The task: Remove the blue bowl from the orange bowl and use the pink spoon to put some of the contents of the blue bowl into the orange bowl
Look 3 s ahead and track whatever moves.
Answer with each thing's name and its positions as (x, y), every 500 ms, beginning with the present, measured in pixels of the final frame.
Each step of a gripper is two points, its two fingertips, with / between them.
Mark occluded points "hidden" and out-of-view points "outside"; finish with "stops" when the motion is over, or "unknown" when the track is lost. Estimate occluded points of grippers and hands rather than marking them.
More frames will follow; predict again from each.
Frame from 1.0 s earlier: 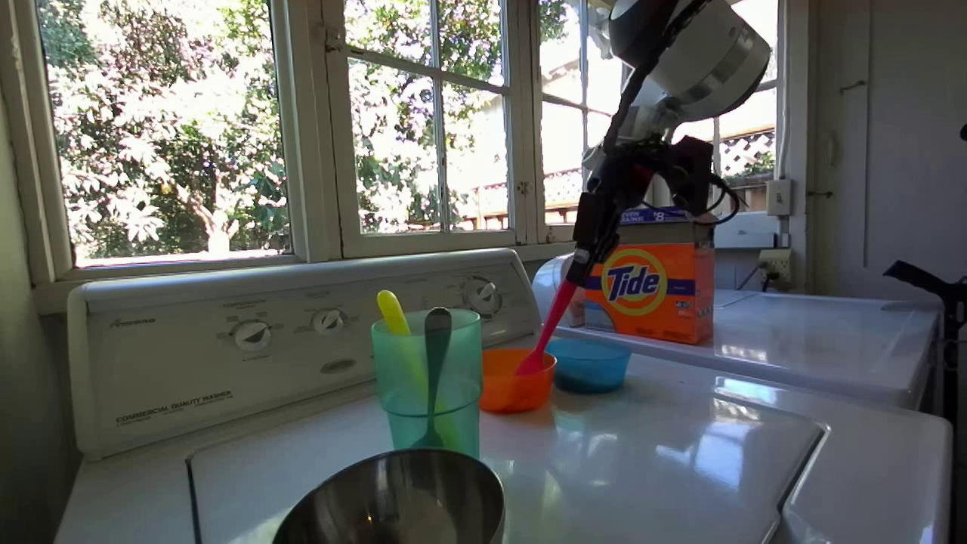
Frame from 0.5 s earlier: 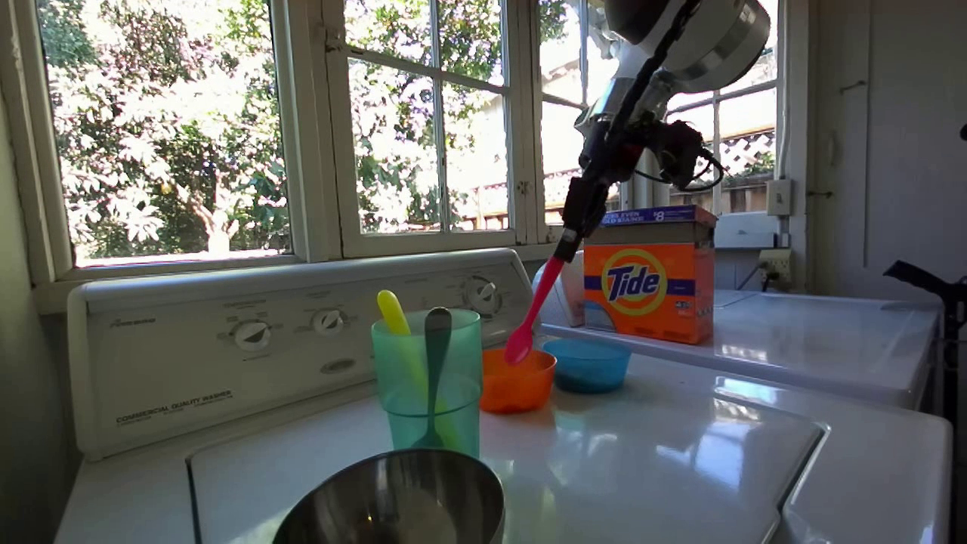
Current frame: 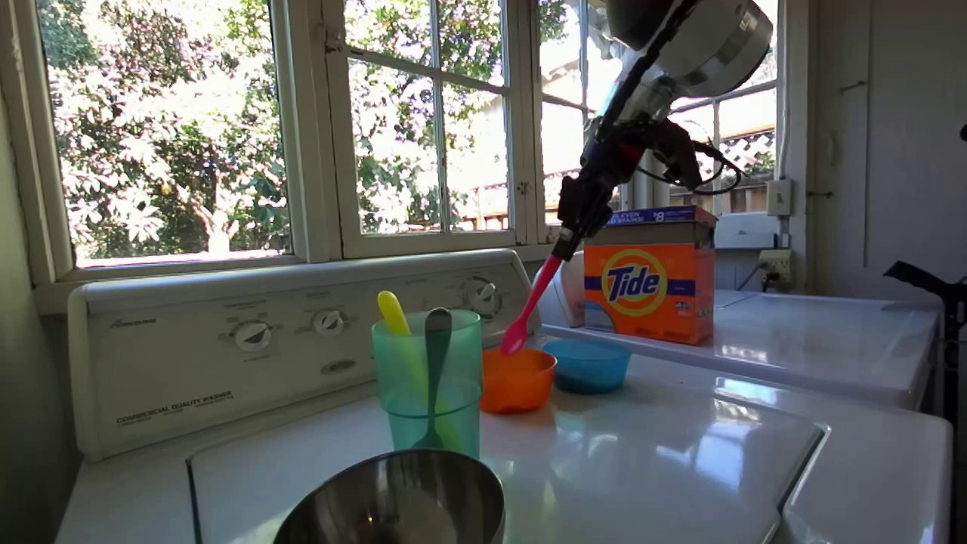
pink spoon: (530, 305) (593, 281) (632, 278) (637, 308) (637, 326) (636, 341) (636, 351)
gripper: (561, 260)/(559, 259) (617, 228)/(615, 225) (678, 231)/(674, 227) (674, 268)/(670, 265) (666, 282)/(661, 278) (666, 295)/(657, 287) (684, 304)/(650, 276)

